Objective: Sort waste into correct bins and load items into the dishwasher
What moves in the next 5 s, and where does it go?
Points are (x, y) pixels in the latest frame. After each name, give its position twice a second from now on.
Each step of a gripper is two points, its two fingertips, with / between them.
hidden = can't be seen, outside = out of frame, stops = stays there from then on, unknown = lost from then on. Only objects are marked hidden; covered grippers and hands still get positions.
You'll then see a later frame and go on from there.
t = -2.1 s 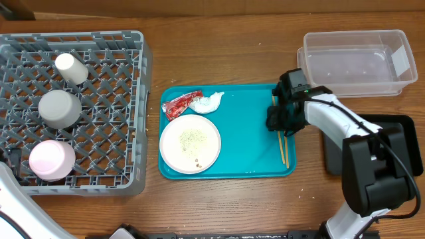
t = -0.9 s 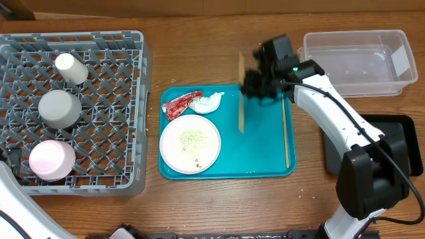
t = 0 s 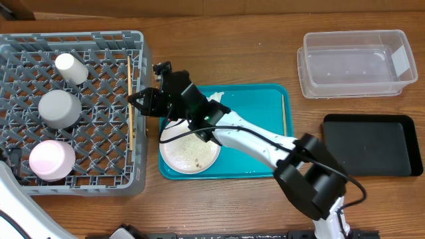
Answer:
wooden chopstick: (130, 103) (121, 111) (124, 134) (126, 139) stops
wooden chopstick: (285, 131) (285, 131) (285, 131) (285, 131) (285, 131) (285, 131) (285, 131) (283, 132) (282, 133) (227, 83) (140, 113)
robot's right gripper: (132, 99)/(132, 99) (122, 107)/(122, 107) (115, 109)/(132, 111) (202, 79)/(225, 82) (266, 105)/(281, 105) (272, 123)/(286, 122) (272, 128)/(287, 126) (278, 124)/(290, 125) (283, 127)/(283, 127) (230, 64)/(230, 64) (129, 109)/(129, 109)

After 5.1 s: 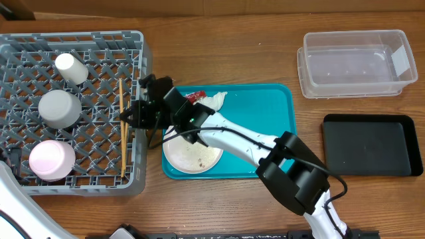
wooden chopstick: (122, 123) (125, 135) (126, 140) stops
crumpled white napkin: (210, 103) (210, 103) (210, 103) (210, 103) (210, 103) (209, 104) (230, 98) (293, 48) (323, 58) (345, 76) (345, 76)
red wrapper: (184, 104) (184, 104) (184, 104) (184, 104) (184, 104) (184, 104) (203, 102) (214, 86) stops
robot's right gripper: (124, 116)/(124, 116) (122, 119)/(133, 120) (170, 81)/(191, 86) (219, 70)/(247, 81) (216, 87)/(234, 96) (208, 104)/(221, 109) (241, 99)/(241, 99) (310, 53)/(310, 53) (348, 46)/(359, 57) (290, 37)/(315, 54) (210, 75)/(237, 88)

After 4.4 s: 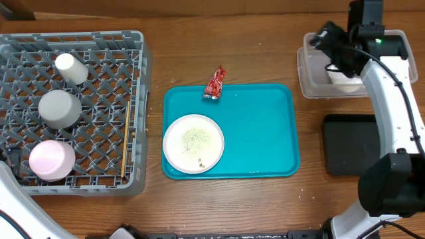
red wrapper: (214, 84) (214, 84) (213, 84) (212, 86) (257, 45) (318, 53) hidden (330, 58) stops
pale pink plate: (193, 144) (193, 144) (193, 144) (193, 144) (193, 144) (193, 144) (193, 144) (193, 144) (193, 144) (197, 144) (216, 140)
pile of rice grains: (197, 142) (197, 142) (197, 142) (197, 142) (197, 142) (197, 142) (197, 142) (197, 142) (197, 142) (201, 142) (220, 139)
robot's right gripper: (312, 40)/(337, 60) (217, 66)/(244, 78) (204, 80)/(227, 95) (209, 90)/(221, 100) (247, 66)/(247, 66) (331, 39)/(345, 63) (302, 48)/(323, 73) (218, 106)/(240, 105) (214, 141)/(214, 141) (223, 140)/(223, 140) (262, 131)/(262, 131)

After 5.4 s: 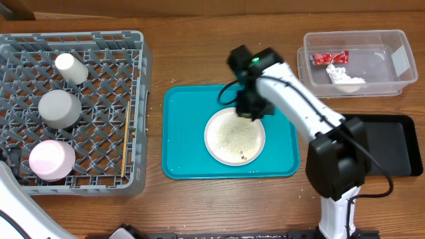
pale pink plate: (234, 136) (235, 136) (235, 137) (237, 138) (246, 140) (267, 139) (301, 131) (344, 121) (369, 123) (384, 127) (390, 125)
pile of rice grains: (238, 136) (238, 135) (239, 135) (241, 136) (249, 138) (269, 138) (303, 131) (345, 127) (368, 137) (377, 150) (378, 154)
robot's right gripper: (254, 118)/(254, 118) (194, 142)/(213, 137) (204, 146)/(214, 143) (209, 148)/(216, 147) (218, 148)/(218, 148) (237, 137)/(237, 137) (273, 121)/(274, 121) (332, 97)/(332, 97) (360, 95)/(360, 95) (389, 100)/(389, 101) (405, 98)/(405, 98)

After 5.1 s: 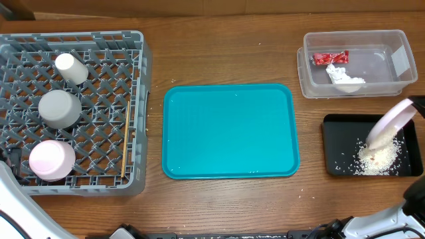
pale pink plate: (391, 125) (396, 125) (394, 123) (362, 112) (304, 117) (246, 121) (211, 124) stops
robot's left gripper: (2, 217)/(7, 173) (2, 217)/(7, 173) (2, 217)/(7, 173) (2, 217)/(7, 173) (2, 217)/(7, 173) (2, 217)/(7, 173) (2, 217)/(7, 173) (2, 217)/(7, 173) (76, 164)/(83, 123) (197, 117)/(232, 114) (225, 126)/(240, 130)
robot's right gripper: (410, 99)/(410, 99) (417, 102)/(417, 102) (418, 102)/(418, 102) (379, 82)/(379, 82) (251, 83)/(251, 83) (184, 120)/(196, 117) (198, 103)/(233, 100) (356, 56)/(393, 78) (399, 62)/outside stops

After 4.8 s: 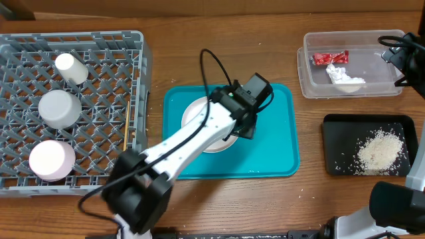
pale pink plate: (211, 124) (211, 124) (211, 125) (168, 54) (133, 43) (133, 59) (135, 64) stops
robot's left gripper: (223, 123)/(244, 128) (232, 134)/(248, 138) (238, 134)/(238, 134) (178, 28)/(178, 28) (136, 46)/(136, 45) (133, 53)/(141, 50) (123, 65)/(140, 52) (133, 104)/(160, 98) (153, 171)/(179, 165) (149, 155)/(176, 152) (150, 137)/(178, 146)

